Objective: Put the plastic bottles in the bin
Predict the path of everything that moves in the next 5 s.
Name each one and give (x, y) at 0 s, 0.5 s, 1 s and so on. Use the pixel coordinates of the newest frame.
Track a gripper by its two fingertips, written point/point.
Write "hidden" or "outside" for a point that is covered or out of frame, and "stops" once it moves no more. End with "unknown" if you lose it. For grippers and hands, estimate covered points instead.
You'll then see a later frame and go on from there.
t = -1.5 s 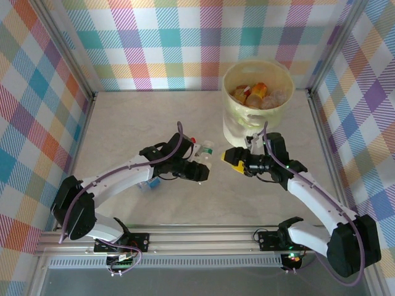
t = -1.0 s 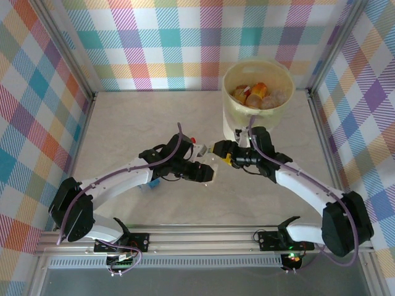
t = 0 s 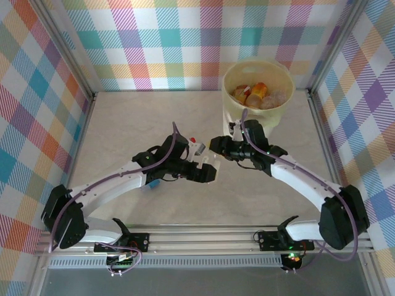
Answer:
clear bottle with green band: (212, 163) (225, 135) (237, 107) (249, 79) (248, 85) (247, 90) stops
blue-label water bottle: (157, 176) (157, 176) (157, 176) (157, 176) (157, 176) (157, 176) (157, 176) (157, 176) (157, 176) (160, 178) (169, 180)
robot's left gripper: (200, 173)/(216, 176) (194, 163)/(207, 173) (187, 167)/(201, 177) (183, 168)/(198, 178) (178, 169)/(195, 179) (166, 168)/(187, 176) (156, 166)/(179, 171) (145, 168)/(167, 174) (144, 173)/(165, 180) (147, 180)/(168, 185) (153, 189)/(171, 194)
robot's right gripper: (209, 146)/(214, 149) (223, 121)/(231, 122) (238, 74)/(251, 73) (249, 55)/(260, 55) (251, 69)/(263, 70) (244, 76)/(263, 77) (241, 95)/(263, 96) (233, 133)/(247, 137) (233, 141)/(247, 146) stops

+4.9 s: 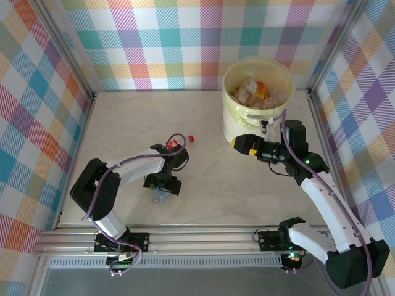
blue-label water bottle: (166, 181) (181, 175) (196, 169) (210, 163) (211, 164) (218, 157) (243, 126) (255, 104) hidden hidden hidden
red-label cola bottle: (167, 150) (169, 152) (171, 155) stops
robot's left gripper: (152, 188)/(172, 194) (163, 185)/(177, 188) (193, 176)/(204, 178) (206, 177)/(214, 180) (207, 179)/(216, 182) (202, 171)/(213, 179) (186, 158)/(198, 170) (180, 151)/(193, 163) (179, 151)/(194, 162) (175, 155)/(191, 164) (168, 157)/(186, 167)
robot's right gripper: (233, 142)/(246, 148) (232, 146)/(244, 152) (221, 148)/(231, 154) (207, 154)/(217, 158) (207, 155)/(213, 157) (214, 148)/(222, 149) (237, 122)/(249, 121) (253, 79)/(270, 77) (267, 59)/(284, 56) (265, 64)/(280, 59) (255, 71)/(277, 63)

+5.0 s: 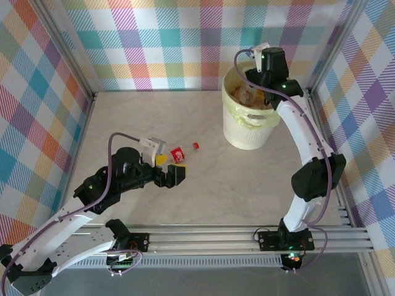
red-label cola bottle: (172, 157) (172, 157) (172, 157) (172, 157) (172, 156) (173, 155) (174, 156) (176, 157) (180, 154) (198, 152) (214, 154)
robot's left gripper: (168, 157)/(186, 167) (164, 159)/(184, 168) (160, 154)/(181, 165) (163, 156)/(181, 167) (157, 156)/(174, 168) (157, 162)/(173, 173) (155, 172)/(172, 178) (161, 174)/(174, 177) (167, 173)/(179, 175) (191, 174)/(199, 174) (211, 174)/(216, 175)
robot's right gripper: (255, 71)/(277, 63) (259, 72)/(284, 66) (244, 106)/(266, 104) (234, 142)/(249, 143) (233, 149)/(244, 151) (233, 151)/(244, 153) (233, 151)/(244, 153) (233, 151)/(244, 153) (234, 151)/(245, 153) (232, 150)/(244, 156) (226, 146)/(235, 152)

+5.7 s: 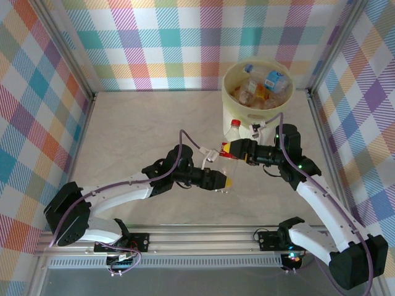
red-label cola bottle: (228, 157) (234, 152) (240, 147) (246, 142) (257, 109) (261, 84) (263, 66) (259, 75) (259, 83) stops
robot's left gripper: (225, 182)/(230, 184) (226, 182)/(231, 184) (219, 177)/(231, 183) (194, 158)/(209, 175) (179, 161)/(195, 180) (176, 164)/(192, 182) (176, 165)/(192, 183) stops
robot's right gripper: (224, 148)/(231, 152) (226, 149)/(231, 152) (229, 152)/(235, 154) (243, 134)/(252, 135) (249, 92)/(261, 95) (258, 59)/(270, 66) (264, 53)/(272, 64) (258, 66)/(269, 82) (270, 67)/(284, 87) (277, 65)/(297, 79) (256, 78)/(276, 86)

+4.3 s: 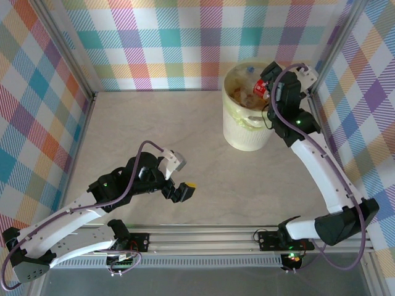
robot's left gripper: (179, 166)/(194, 185) (179, 166)/(195, 185) (179, 166)/(195, 182) (175, 161)/(193, 175) (163, 148)/(185, 158) (138, 146)/(162, 149) (115, 153)/(138, 149) (122, 150)/(144, 149) (126, 149)/(147, 147) (126, 149)/(146, 147) (127, 146)/(147, 144)
robot's right gripper: (278, 66)/(295, 84) (267, 69)/(287, 79) (250, 84)/(269, 90) (254, 82)/(277, 86) (264, 109)/(290, 109) (259, 142)/(282, 141) (259, 148)/(282, 147) (260, 147)/(281, 147) (261, 142)/(281, 142) (261, 146)/(282, 146) (261, 141)/(281, 141)

